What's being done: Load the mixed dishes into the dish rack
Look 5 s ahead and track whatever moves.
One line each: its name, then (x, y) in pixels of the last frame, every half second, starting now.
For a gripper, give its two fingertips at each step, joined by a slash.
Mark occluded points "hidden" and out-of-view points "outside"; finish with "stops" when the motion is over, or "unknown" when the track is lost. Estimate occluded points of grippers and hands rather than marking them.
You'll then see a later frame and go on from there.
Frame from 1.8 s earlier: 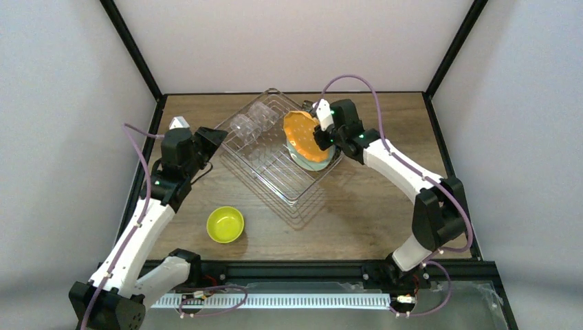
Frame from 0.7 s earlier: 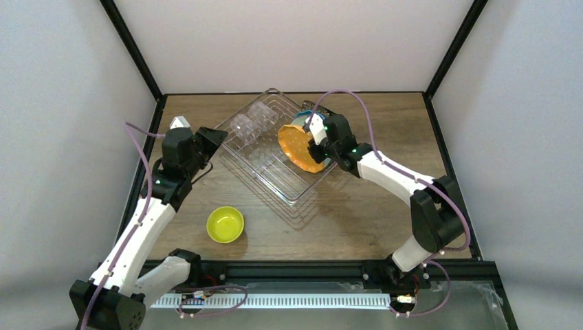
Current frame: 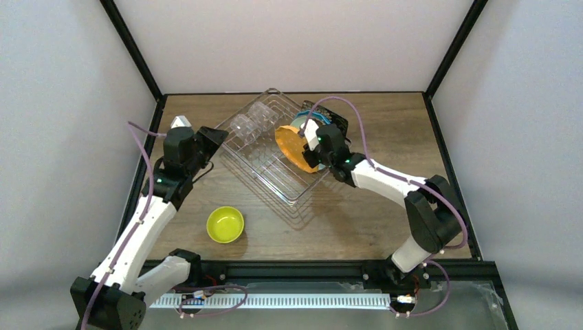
left gripper: (229, 131)/(227, 136) (230, 133)/(228, 138) (230, 133)/(228, 138) (229, 133)/(227, 138) (228, 133)/(226, 138) (224, 140)/(222, 144) (216, 156)/(214, 161) (208, 173)/(207, 177) (206, 186)/(204, 190) (205, 198)/(203, 201) (205, 202)/(203, 205)
right gripper: (302, 154)/(305, 151) (302, 156)/(305, 153) (302, 149)/(306, 146) (301, 142)/(306, 139) (300, 135)/(305, 132) (291, 139)/(296, 137) (271, 160)/(277, 161) (250, 180)/(257, 185) (241, 193)/(248, 199) (236, 204)/(242, 210) (233, 210)/(238, 212)

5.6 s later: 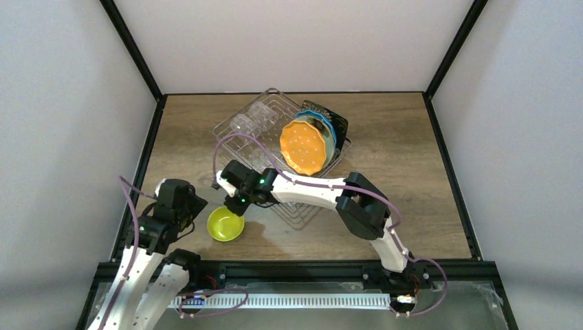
lime green bowl: (226, 223) (226, 223) (226, 222) (225, 211) (229, 197) (236, 186) (238, 182) (236, 179) (232, 174) stops
left gripper: (208, 201)/(206, 204) (208, 201)/(206, 204) (208, 200)/(206, 203) (208, 194)/(206, 197) (212, 182)/(210, 186) (217, 168)/(216, 172) (222, 164)/(220, 169) (225, 166)/(224, 172) (230, 168)/(228, 173) (228, 173)/(227, 177) (226, 173)/(225, 178)
right gripper: (231, 212)/(236, 209) (231, 212)/(236, 209) (231, 210)/(236, 206) (231, 201)/(236, 198) (236, 190)/(240, 187) (242, 183)/(247, 180) (244, 180)/(248, 176) (243, 175)/(247, 171) (240, 169)/(245, 165) (238, 164)/(242, 161) (236, 163)/(244, 160)

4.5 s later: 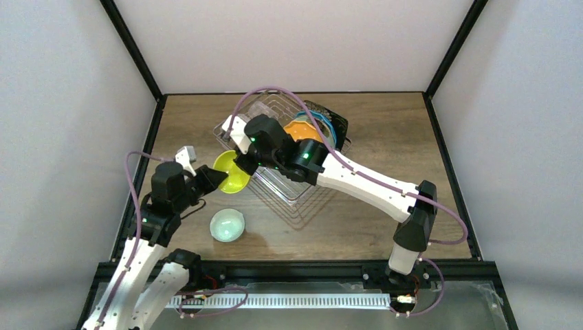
orange dotted plate: (303, 148) (303, 148) (303, 148) (303, 148) (303, 148) (303, 148) (303, 148) (302, 147) (300, 146) (298, 142) (295, 138)
pale green plate: (311, 141) (311, 141) (311, 141) (311, 141) (311, 141) (311, 141) (310, 141) (308, 140) (305, 138) (300, 134) (296, 130)
blue scalloped plate: (313, 135) (313, 135) (313, 135) (313, 135) (313, 135) (313, 135) (313, 135) (310, 133) (307, 132) (301, 127) (296, 124)
black patterned square plate: (322, 128) (322, 128) (322, 128) (322, 128) (322, 128) (322, 128) (322, 127) (317, 125) (312, 123) (306, 117) (298, 114)
clear drinking glass: hidden hidden hidden (244, 128) (244, 128) (244, 128) (244, 128) (241, 135) (238, 142) (236, 147) (236, 151)
clear drinking glass: (262, 115) (262, 115) (262, 115) (262, 115) (262, 115) (262, 115) (262, 115) (256, 120) (250, 126) (243, 130) (238, 134)
right gripper: (238, 164)/(242, 160) (236, 162)/(244, 160) (239, 158)/(248, 159) (260, 145)/(267, 152) (284, 130)/(290, 134) (287, 136)/(292, 133) (288, 142)/(294, 136) (294, 137)/(299, 131) (300, 131)/(305, 126) (308, 127)/(312, 122) (314, 132)/(317, 127)

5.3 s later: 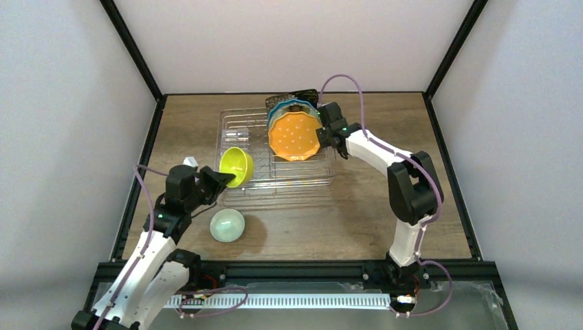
lime green bowl: (236, 168) (236, 167) (236, 167) (236, 165) (233, 159) (237, 144) (266, 135) (276, 134) (284, 132) (287, 143) (292, 145)
blue scalloped plate: (293, 122) (291, 121) (287, 121) (283, 122) stops
black patterned square plate: (293, 112) (289, 112) (283, 113) (278, 113) stops
clear drinking glass: (236, 153) hidden (245, 177) (246, 179) (247, 182) (247, 182) (247, 182) (247, 182) (247, 182) (247, 182) hidden
clear drinking glass: (236, 136) (236, 145) (235, 153) hidden hidden (235, 160) hidden (235, 160) stops
left gripper: (235, 174)/(234, 178) (235, 174)/(234, 177) (236, 173)/(235, 177) (235, 171)/(234, 175) (232, 165)/(231, 168) (235, 150)/(234, 154) (261, 143)/(263, 148) (271, 139)/(273, 144) (272, 132)/(268, 135) (279, 138)/(274, 138) (284, 139)/(280, 139)
right gripper: (317, 135)/(320, 130) (323, 131)/(326, 127) (323, 127)/(326, 123) (319, 121)/(322, 116) (317, 113)/(319, 106) (324, 99)/(324, 88) (334, 115)/(335, 105) (347, 127)/(346, 116) (353, 132)/(354, 121) (356, 131)/(358, 120) (358, 135)/(360, 124)

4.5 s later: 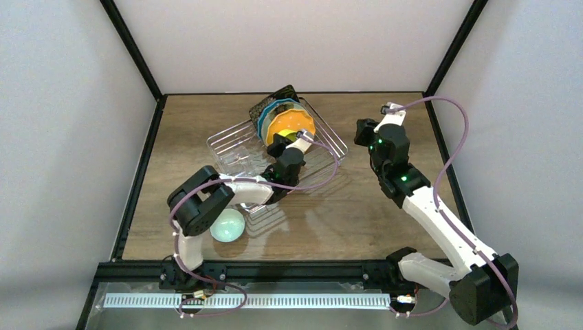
lime green bowl: (287, 143) (292, 145) (297, 148) (299, 148) (299, 147) (299, 147) (299, 146) (298, 146) stops
left gripper: (279, 138)/(274, 138) (284, 139)/(280, 139) (289, 140)/(285, 140) (292, 140)/(287, 140) (292, 140)/(287, 140) (292, 139)/(287, 139) (293, 141)/(288, 141) (292, 143)/(286, 143) (290, 145)/(284, 145) stops
right gripper: (356, 131)/(358, 120) (358, 135)/(360, 124) (359, 138)/(361, 127) (360, 141)/(361, 130) (359, 143)/(361, 132) (359, 145)/(361, 135) (359, 142)/(361, 132) (357, 137)/(359, 127) (355, 132)/(356, 121) (353, 127)/(354, 116) (351, 124)/(353, 113)

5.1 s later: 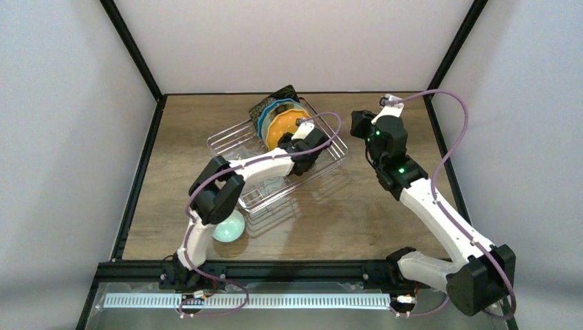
right gripper: (351, 123)/(353, 112) (345, 123)/(346, 112) (339, 122)/(340, 112) (332, 122)/(334, 111) (336, 127)/(338, 116) (340, 132)/(341, 121) (342, 143)/(342, 132) (344, 149)/(343, 138) (345, 149)/(345, 138) (344, 143)/(344, 132) (344, 139)/(344, 128)

